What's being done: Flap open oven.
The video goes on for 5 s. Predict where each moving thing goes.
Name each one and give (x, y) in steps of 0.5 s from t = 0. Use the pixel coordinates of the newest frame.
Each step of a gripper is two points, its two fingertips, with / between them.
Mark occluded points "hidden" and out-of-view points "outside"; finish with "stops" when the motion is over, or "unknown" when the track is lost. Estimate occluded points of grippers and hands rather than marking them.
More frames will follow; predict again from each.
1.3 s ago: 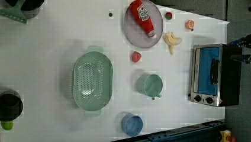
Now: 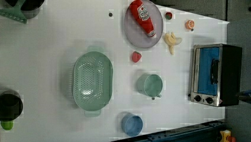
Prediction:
blue oven door with black handle: (207, 71) (207, 71) (207, 71) (207, 71) (207, 71) (207, 71) (204, 71) (197, 70) (188, 70) stops
robot gripper: (236, 95)/(239, 98) (230, 81)/(234, 84) (226, 74)/(229, 75) (219, 75)/(222, 76) (215, 75)/(218, 76) (214, 74)/(217, 75) (206, 72)/(209, 74) (190, 71)/(193, 72) (176, 71)/(178, 72) (175, 65)/(178, 67) (199, 61)/(202, 64)

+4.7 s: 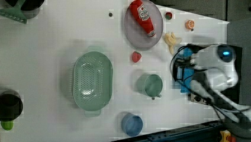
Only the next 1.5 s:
robot gripper: (175, 61)/(178, 65) (218, 61)/(220, 64) outside (233, 66)/(236, 69)

